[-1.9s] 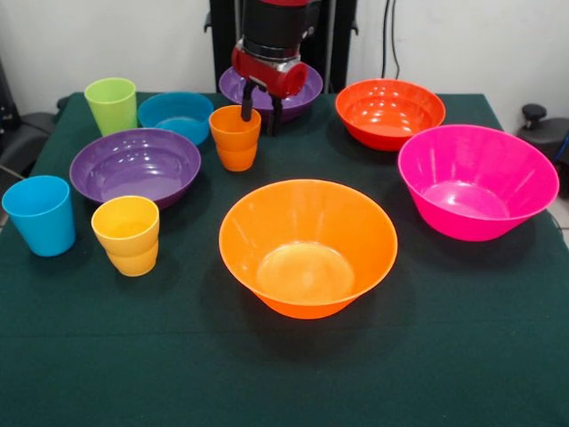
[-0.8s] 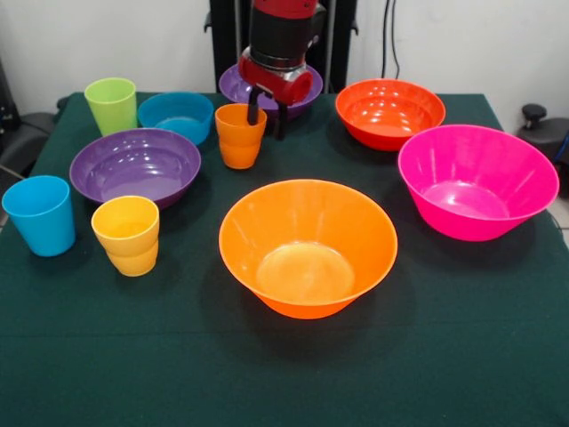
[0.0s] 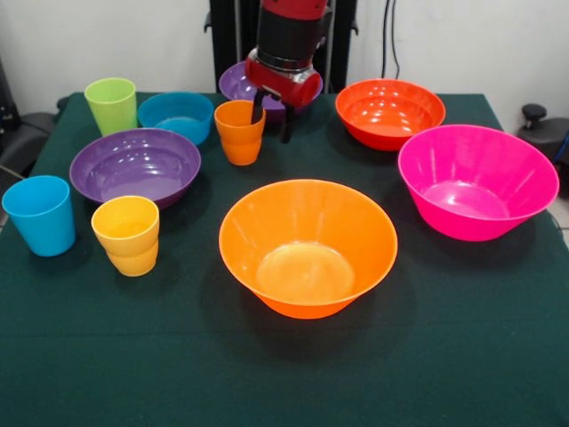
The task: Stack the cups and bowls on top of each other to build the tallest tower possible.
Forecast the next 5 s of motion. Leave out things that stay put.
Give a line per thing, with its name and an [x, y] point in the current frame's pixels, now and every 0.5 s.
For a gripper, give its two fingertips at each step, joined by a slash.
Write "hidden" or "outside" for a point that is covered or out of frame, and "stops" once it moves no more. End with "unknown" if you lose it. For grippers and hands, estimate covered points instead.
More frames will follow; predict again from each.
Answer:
orange cup: [240, 132] [242, 131] [252, 128] [254, 127] [249, 123] [248, 125] [246, 122] [255, 103] [261, 95] [272, 110] [289, 133]
gripper: [281, 141]/[261, 129] [280, 145]/[260, 134] [282, 146]/[262, 135] [277, 144]/[266, 138] [265, 140]/[265, 140] [264, 142]/[264, 142] [264, 142]/[264, 142] [272, 124]/[272, 124] [279, 113]/[279, 113] [288, 122]/[288, 122] [307, 153]/[307, 153]

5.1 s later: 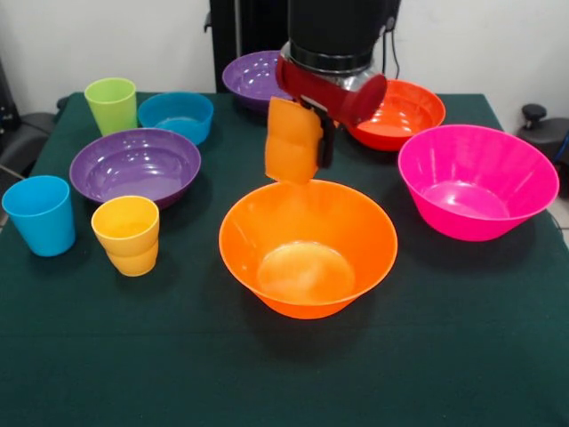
orange cup: [295, 141] [310, 174] [309, 206] [308, 216] [306, 230] [304, 249] [305, 255] [307, 256] [308, 257] [310, 254] [314, 242]
gripper: [313, 161]/[313, 161] [330, 195]/[330, 195] [329, 228]/[329, 228] [329, 235]/[329, 235] [327, 249]/[327, 249] [325, 272]/[325, 272] [325, 278]/[325, 278] [328, 278]/[328, 278] [328, 279]/[328, 279] [330, 278]/[330, 278] [334, 265]/[334, 265]

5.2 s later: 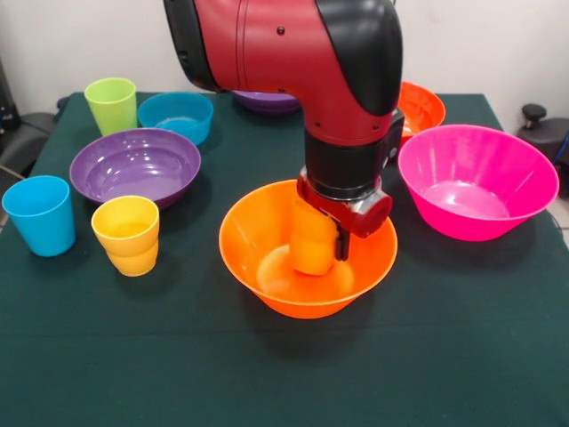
orange cup: [316, 236] [316, 228] [315, 227] [314, 227] [307, 228] [285, 230] [268, 232] [269, 233] [274, 233] stops
large orange bowl: [308, 247] [308, 246] [309, 246] [309, 246] [309, 246] [306, 246] [298, 248] stops
gripper: [335, 258]/[335, 258] [337, 248]/[337, 248] [334, 251]/[334, 251] [332, 252]/[332, 252] [324, 253]/[324, 253] [301, 255]/[301, 255] [274, 261]/[274, 261] [286, 260]/[286, 260] [295, 257]/[295, 257] stops

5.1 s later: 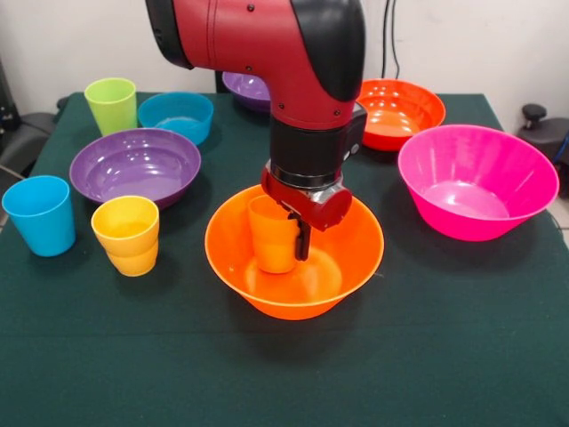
orange cup: [276, 232] [276, 232] [278, 234] [281, 239] [286, 245] [286, 246] [289, 246] [289, 243] [290, 241] [286, 241] [282, 241]
gripper: [296, 257]/[296, 257] [297, 257]/[297, 257] [297, 259]/[297, 259] [299, 265]/[299, 265] [305, 272]/[305, 272] [303, 275]/[303, 275] [303, 276]/[303, 276] [320, 289]/[297, 271] [320, 290]/[297, 272] [324, 272]/[301, 254] [328, 239]/[304, 221]

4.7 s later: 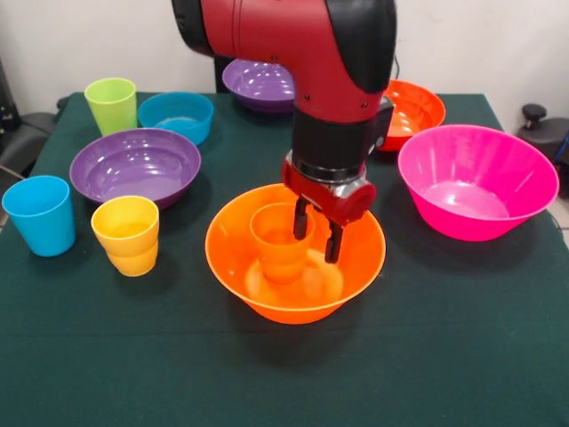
gripper: [325, 263]/[302, 245] [329, 230]/[304, 212] [334, 183]/[309, 165] [333, 134]/[309, 116] [336, 117]/[313, 99] [341, 98]/[320, 81] [322, 70]/[304, 53] [254, 76]/[239, 61] [260, 100]/[241, 86] [267, 89]/[244, 79] [251, 89]/[227, 82]

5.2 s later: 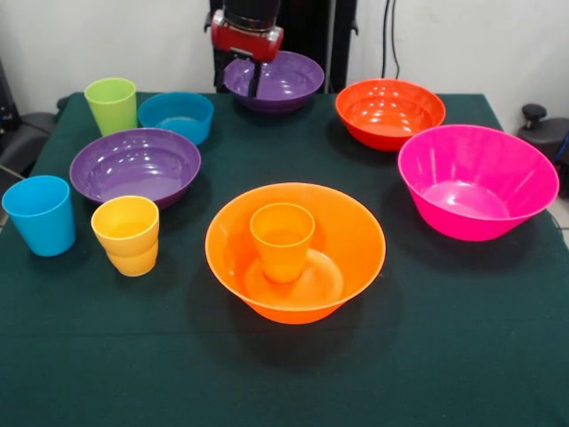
purple bowl: [273, 82] [273, 82] [273, 82] [273, 82] [276, 81] [283, 77] [283, 77] [286, 77] [287, 77] [284, 78] hidden
gripper: [250, 101]/[226, 94] [258, 116]/[236, 108] [285, 95]/[273, 81] [296, 59]/[286, 43] [303, 76]/[293, 63] [303, 88]/[292, 78] [302, 89]/[291, 79] [285, 88]/[276, 77] [280, 78]/[272, 65] [276, 91]/[267, 79] [283, 111]/[271, 99]

